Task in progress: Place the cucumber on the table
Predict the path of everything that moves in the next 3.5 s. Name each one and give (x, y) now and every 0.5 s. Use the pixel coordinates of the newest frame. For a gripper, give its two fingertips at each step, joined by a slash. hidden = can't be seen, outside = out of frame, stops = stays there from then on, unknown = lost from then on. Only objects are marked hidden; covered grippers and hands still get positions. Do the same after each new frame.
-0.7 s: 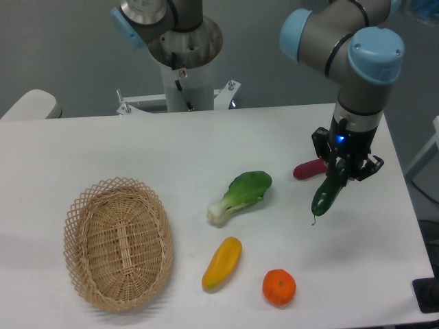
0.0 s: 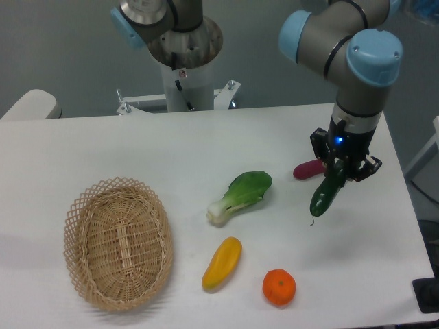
dark green cucumber: (329, 188) (315, 200) (301, 212) (287, 224) (279, 224) stops
gripper: (340, 181)/(333, 176) (327, 184)/(320, 180) (312, 213)/(304, 210) (297, 216)/(291, 212) (285, 219)/(274, 211) (305, 224)/(274, 202) (335, 214)/(296, 193) (375, 176)/(340, 152)

